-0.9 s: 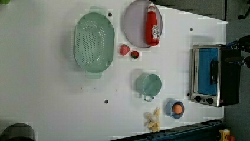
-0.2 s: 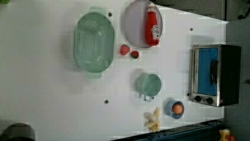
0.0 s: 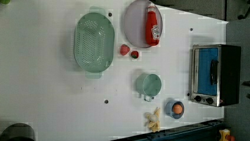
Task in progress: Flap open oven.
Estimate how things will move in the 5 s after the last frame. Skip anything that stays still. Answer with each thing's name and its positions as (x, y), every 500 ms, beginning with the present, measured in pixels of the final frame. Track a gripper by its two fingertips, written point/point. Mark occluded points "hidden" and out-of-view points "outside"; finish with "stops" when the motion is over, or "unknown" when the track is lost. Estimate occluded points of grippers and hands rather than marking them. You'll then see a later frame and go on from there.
blue oven door with black handle: (207, 72) (207, 72) (207, 72) (207, 72) (207, 72) (207, 72) (207, 72) (206, 72) (204, 72) (196, 71) (188, 71)
black two-finger gripper: (242, 84)/(245, 84) (231, 89)/(233, 90) (232, 84)/(235, 85) (234, 80)/(237, 80) (227, 78)/(230, 78) (219, 76)/(221, 77) (215, 75)/(217, 75) (212, 74)/(214, 75) (205, 73)/(207, 73) (189, 72)/(193, 73) (176, 73)/(180, 73)

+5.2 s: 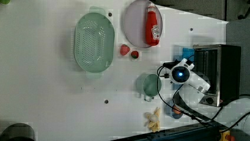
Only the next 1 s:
black two-finger gripper: (173, 74)/(177, 74) (171, 68)/(175, 69) (185, 62)/(189, 64)

